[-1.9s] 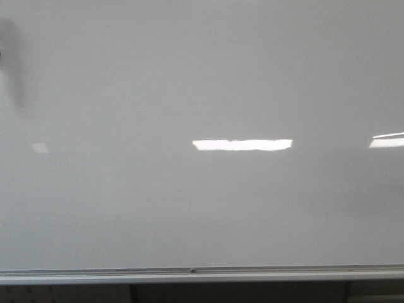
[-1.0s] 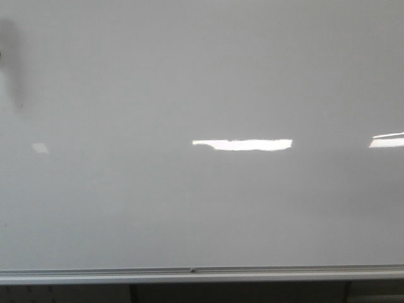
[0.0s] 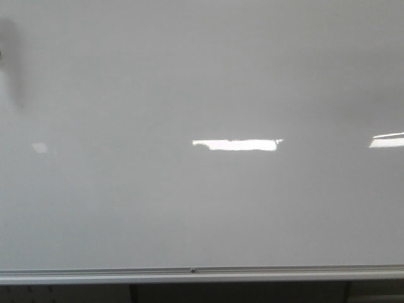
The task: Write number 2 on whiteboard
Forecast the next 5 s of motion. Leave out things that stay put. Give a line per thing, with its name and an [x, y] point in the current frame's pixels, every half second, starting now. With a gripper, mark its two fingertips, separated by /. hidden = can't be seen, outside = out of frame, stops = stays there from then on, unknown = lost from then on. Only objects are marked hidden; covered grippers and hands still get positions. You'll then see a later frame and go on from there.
left gripper: outside outside outside outside outside outside outside [11, 49]/[0, 51] [11, 50]/[0, 51] outside [35, 47]/[39, 37]

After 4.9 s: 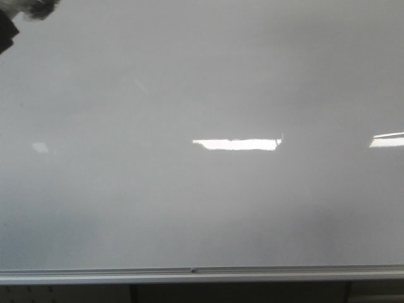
black-and-white marker with taped magnet: [25, 6] [172, 31] [222, 42] [226, 38] [230, 35] [294, 29] [337, 28] [351, 36] [364, 26] [341, 24] [319, 41]
left gripper: [11, 39]/[14, 30] [142, 82]/[154, 66] [186, 94]/[199, 78] [191, 91]/[205, 74] [196, 88]/[210, 71] [136, 40]/[135, 29] [101, 11]/[92, 4] outside outside outside outside
right gripper: outside [357, 4]/[229, 10] [303, 21]/[273, 23] [292, 22]/[271, 18] [280, 23]/[268, 13] [351, 9]/[338, 5] [391, 8]/[379, 11] [388, 26]/[381, 36] [389, 22]/[386, 33] [356, 18]/[358, 31] [326, 39]/[333, 50]

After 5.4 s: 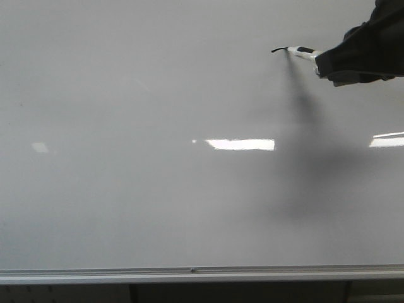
black-and-white marker with taped magnet: [316, 59] [303, 107] [342, 76] [357, 40] [349, 49] [353, 39] [343, 43] [270, 44] [85, 0] hidden hidden
left gripper: outside outside outside outside [200, 43]/[196, 26] [318, 103]/[341, 74] [297, 90]/[316, 67] [221, 81]/[232, 63] [54, 6]/[37, 4] outside outside
right gripper: [318, 64]/[328, 71] [305, 116]/[315, 124] [356, 90]/[358, 94] [391, 49]/[383, 48] outside outside outside [395, 35]/[385, 77] outside outside outside

